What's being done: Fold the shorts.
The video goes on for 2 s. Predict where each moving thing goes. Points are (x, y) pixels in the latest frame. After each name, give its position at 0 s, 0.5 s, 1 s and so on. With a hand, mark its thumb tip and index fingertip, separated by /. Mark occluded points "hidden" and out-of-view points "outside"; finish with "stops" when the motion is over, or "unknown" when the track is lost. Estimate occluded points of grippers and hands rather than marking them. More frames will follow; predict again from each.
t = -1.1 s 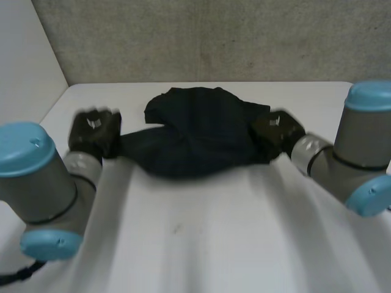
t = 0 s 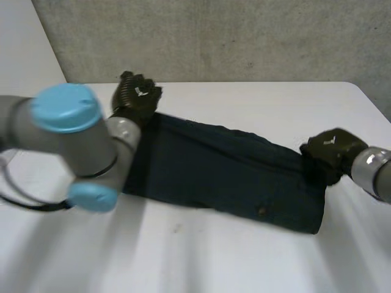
dark shorts: (223, 171) (237, 166) (249, 165) (260, 167) (229, 171)
left robot hand: (153, 117)/(158, 104) (175, 109)/(184, 63) (175, 132)/(184, 72) (159, 175)/(167, 115) (152, 165)/(159, 102)
right robot hand: (309, 167)/(302, 152) (316, 153)/(307, 114) (325, 145)/(317, 108) (335, 141)/(330, 122) (213, 182)/(201, 168)

